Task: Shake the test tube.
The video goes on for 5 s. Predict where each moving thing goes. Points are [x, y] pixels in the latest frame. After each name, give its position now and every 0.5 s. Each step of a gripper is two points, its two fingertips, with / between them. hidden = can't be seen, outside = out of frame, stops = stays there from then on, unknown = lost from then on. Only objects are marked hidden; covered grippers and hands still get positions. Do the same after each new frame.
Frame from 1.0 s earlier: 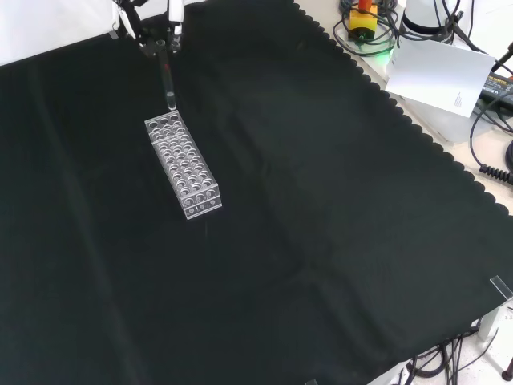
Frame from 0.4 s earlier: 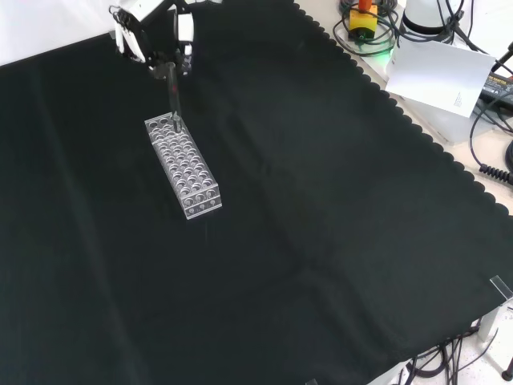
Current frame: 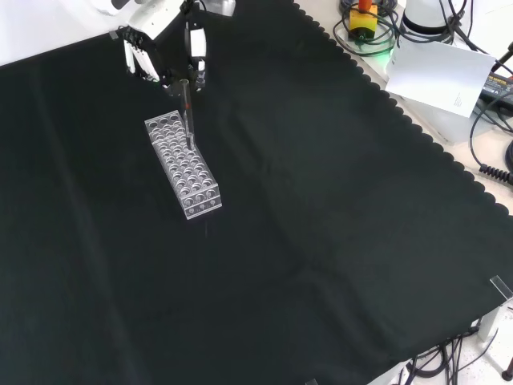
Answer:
glass test tube: [188, 115] [182, 101] [165, 52] [162, 42] [166, 58] [175, 90] [174, 94] [160, 59] [155, 30] [158, 55] [162, 76]
robot gripper: [179, 90]/[192, 87] [173, 77]/[186, 74] [156, 29]/[168, 26] [154, 19]/[166, 15] [158, 34]/[170, 30] [166, 66]/[179, 63] [164, 69]/[178, 66] [151, 34]/[164, 31] [146, 6]/[159, 2] [149, 31]/[162, 28] [152, 51]/[166, 47]

